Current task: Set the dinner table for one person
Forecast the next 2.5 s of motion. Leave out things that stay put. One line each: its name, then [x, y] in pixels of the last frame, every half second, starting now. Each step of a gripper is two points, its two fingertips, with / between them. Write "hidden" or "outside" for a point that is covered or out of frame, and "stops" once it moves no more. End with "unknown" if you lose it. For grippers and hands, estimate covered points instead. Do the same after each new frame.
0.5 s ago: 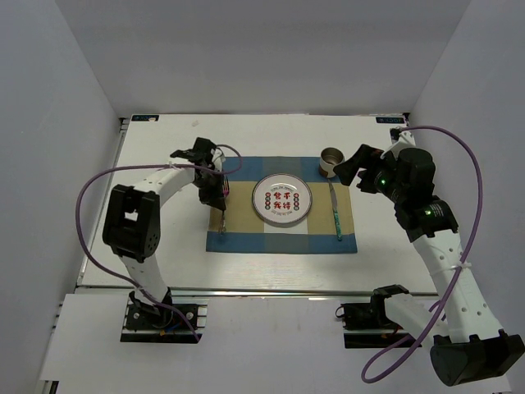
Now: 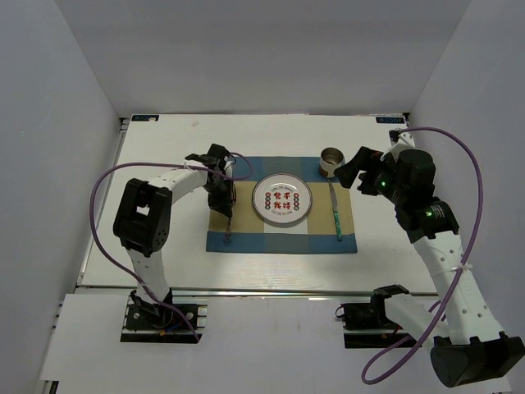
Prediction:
robot's left gripper: [231, 215]/[231, 215] [232, 217]/[232, 217] [227, 216]/[237, 215] [214, 197]/[234, 194] [165, 186]/[194, 177] [134, 206]/[165, 193]
robot's right gripper: [336, 170]/[359, 174] [336, 170]/[359, 174] [336, 170]/[359, 174] [341, 175]/[365, 179] [369, 190]/[399, 195] [384, 207]/[416, 213]

